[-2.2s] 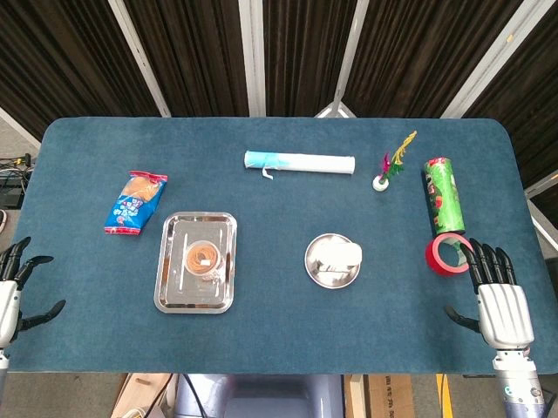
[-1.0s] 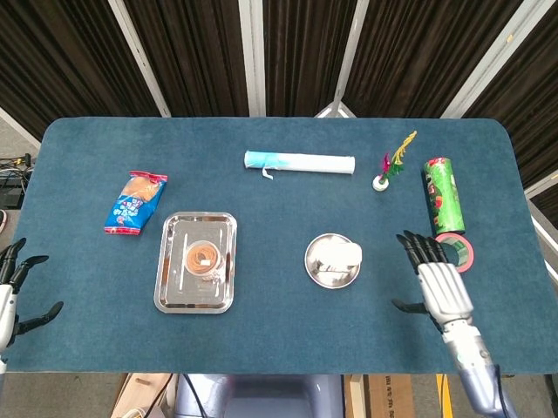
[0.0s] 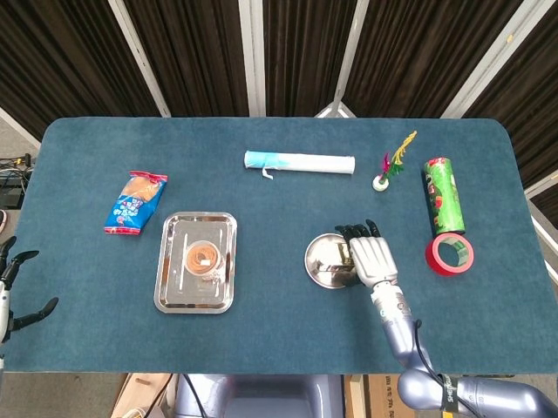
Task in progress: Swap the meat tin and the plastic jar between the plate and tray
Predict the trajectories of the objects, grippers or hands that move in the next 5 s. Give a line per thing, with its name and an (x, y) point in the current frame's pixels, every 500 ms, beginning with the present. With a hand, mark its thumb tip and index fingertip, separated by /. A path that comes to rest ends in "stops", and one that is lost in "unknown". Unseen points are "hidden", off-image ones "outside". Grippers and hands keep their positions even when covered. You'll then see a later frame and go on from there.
gold meat tin: (340, 256) (339, 256) (328, 252) (297, 246) (262, 242) (257, 244) stops
left robot hand: (57, 299)/(37, 253) (57, 299)/(37, 253) (57, 299)/(37, 253) (54, 298)/(33, 252) (48, 298)/(27, 252) (45, 297)/(22, 252) (49, 296)/(28, 250) (69, 297)/(53, 247) (132, 290)/(130, 238) (183, 285)/(192, 236) (208, 284)/(218, 244)
right robot hand: (340, 279)/(337, 228) (337, 270)/(338, 239) (327, 266)/(329, 235) (297, 260)/(298, 227) (265, 255)/(263, 219) (262, 257)/(255, 215) (286, 260)/(276, 204) (367, 280)/(371, 216) (417, 302)/(431, 239) (437, 310)/(455, 248) (436, 309)/(456, 246)

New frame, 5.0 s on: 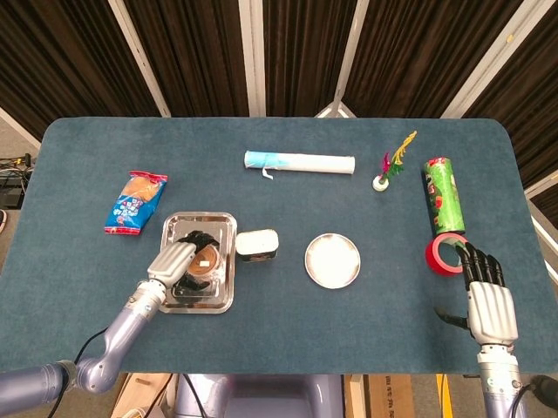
gold meat tin: (257, 245) (257, 245) (257, 245) (257, 245) (257, 245) (257, 245) (257, 245) (257, 245) (257, 245) (253, 243) (235, 226)
clear plastic jar: (202, 260) (208, 266) (240, 280) (264, 290) stops
left robot hand: (208, 284)/(218, 244) (212, 287)/(224, 250) (239, 303)/(258, 265) (266, 314)/(284, 277) (269, 311)/(287, 267) (274, 300)/(289, 250) (246, 267)/(252, 219) (247, 269)/(254, 221) (255, 271)/(263, 230) (251, 262)/(256, 237) (231, 244)/(233, 224)
right robot hand: (436, 309)/(456, 246) (435, 308)/(457, 246) (439, 305)/(465, 244) (442, 304)/(470, 243) (444, 304)/(472, 244) (446, 304)/(473, 244) (443, 304)/(470, 245) (443, 303)/(470, 244) (442, 303)/(470, 243) (441, 304)/(469, 244) (440, 302)/(465, 242)

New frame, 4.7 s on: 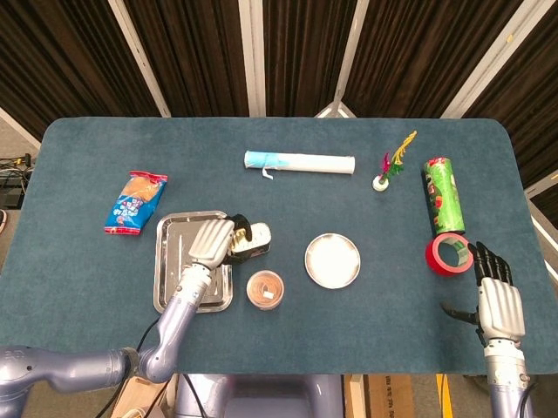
gold meat tin: (250, 241) (225, 216) (175, 235) (182, 251) (191, 256) stops
left robot hand: (248, 256)/(250, 239) (220, 236)/(222, 214) (175, 249)/(174, 233) (181, 261)/(183, 246) (187, 279)/(196, 231) (132, 277)/(128, 224) (87, 296)/(77, 241) (69, 301)/(56, 245) (68, 300)/(53, 244) (67, 299)/(49, 243) (65, 298)/(44, 242)
right robot hand: (440, 304)/(468, 244) (440, 301)/(463, 240) (431, 307)/(445, 244) (432, 306)/(446, 244) (432, 306)/(448, 244) (427, 305)/(440, 243) (364, 321)/(349, 259) (312, 325)/(285, 265) (286, 323)/(258, 264) (279, 320)/(252, 265) (279, 317)/(255, 270)

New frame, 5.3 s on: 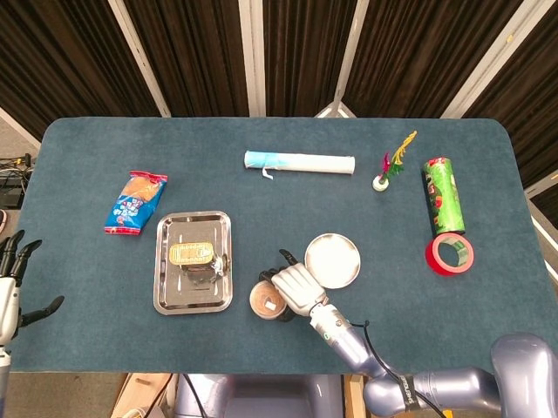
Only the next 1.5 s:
clear plastic jar: (269, 299) (293, 275) (323, 258) (334, 257)
right robot hand: (281, 318)/(261, 277) (303, 297)/(286, 254) (330, 279)/(318, 234) (344, 278)/(327, 221)

